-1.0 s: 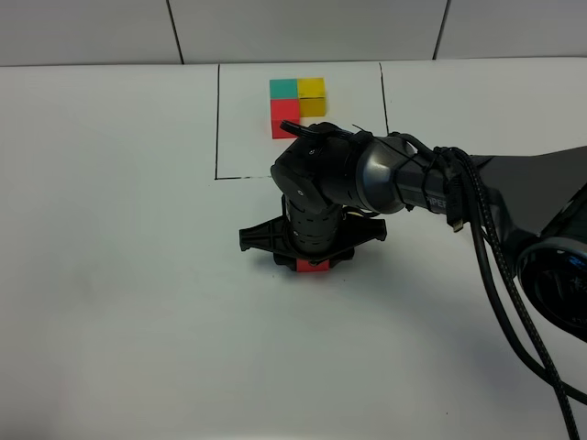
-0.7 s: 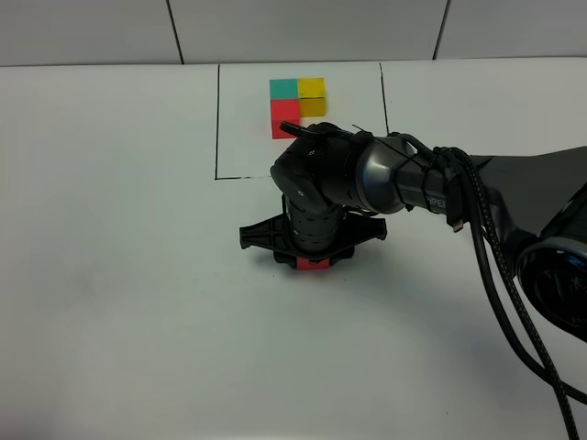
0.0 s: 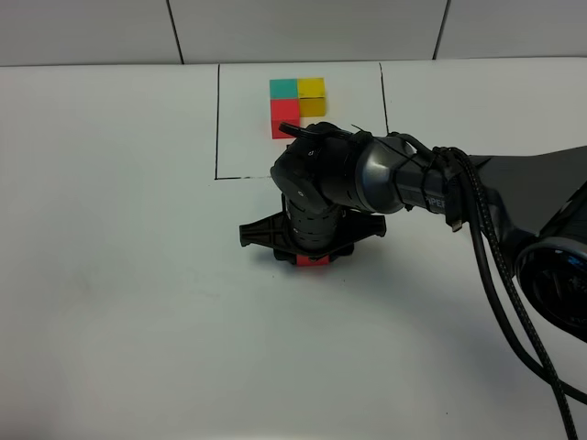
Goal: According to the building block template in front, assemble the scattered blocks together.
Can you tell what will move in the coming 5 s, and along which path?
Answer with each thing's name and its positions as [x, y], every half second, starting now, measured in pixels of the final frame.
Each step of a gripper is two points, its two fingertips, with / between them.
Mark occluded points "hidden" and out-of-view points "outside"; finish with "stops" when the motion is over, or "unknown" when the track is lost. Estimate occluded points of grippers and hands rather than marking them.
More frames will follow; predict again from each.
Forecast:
black robot gripper: [293, 261]/[331, 258] [294, 260]/[331, 258] [290, 259]/[332, 257] [279, 259]/[337, 255] [271, 265]/[353, 258] [282, 270]/[369, 262] [390, 248]/[470, 244] [520, 193]/[568, 191] outside outside outside

